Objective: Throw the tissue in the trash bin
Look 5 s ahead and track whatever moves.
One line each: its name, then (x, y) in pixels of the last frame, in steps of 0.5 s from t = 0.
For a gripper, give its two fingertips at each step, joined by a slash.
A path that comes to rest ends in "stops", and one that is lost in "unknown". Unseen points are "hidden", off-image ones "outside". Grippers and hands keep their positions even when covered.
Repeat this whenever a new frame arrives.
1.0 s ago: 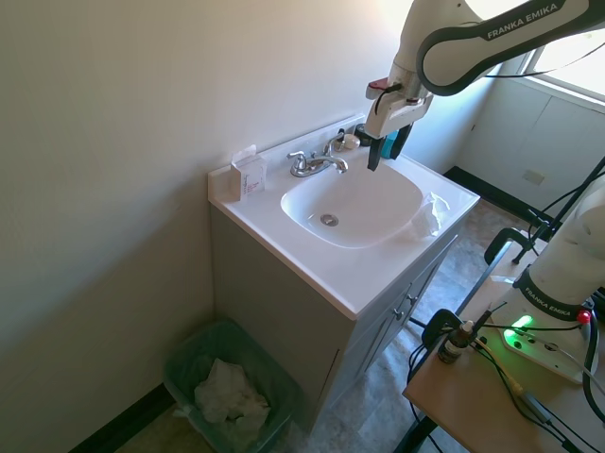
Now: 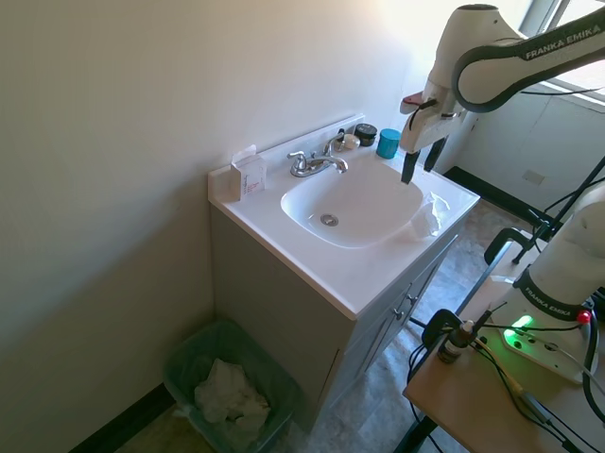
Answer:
crumpled white tissue: (429, 215) (429, 215) (428, 216) (425, 217) (424, 219) (426, 218) (428, 217) (424, 198) (414, 188) (363, 222) (311, 256)
robot gripper with black fingers: (405, 183)/(427, 171) (426, 197)/(446, 182) (414, 222)/(434, 206) (412, 228)/(432, 211) (411, 231)/(429, 217) (413, 228)/(423, 221) (415, 226)/(419, 223) (411, 204)/(415, 201) (400, 191)/(405, 188) (349, 228)/(353, 225) (297, 265)/(302, 262)

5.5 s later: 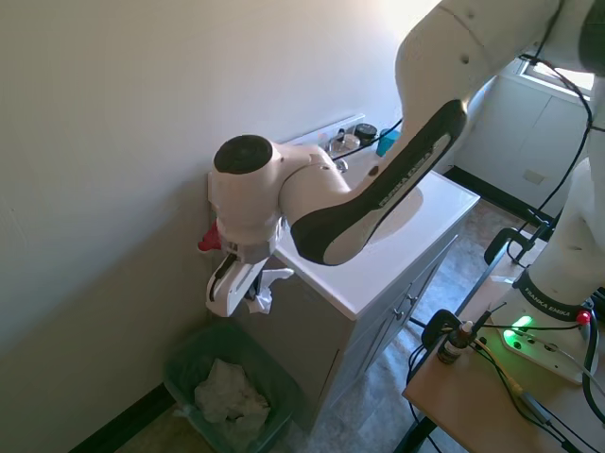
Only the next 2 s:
crumpled white tissue: (263, 288) (252, 314) (246, 318) (248, 351) (230, 388)
robot gripper with black fingers: (250, 299)/(254, 296) (239, 326)/(244, 322) (233, 329)/(240, 323) (219, 335)/(243, 316) (218, 312)/(246, 293)

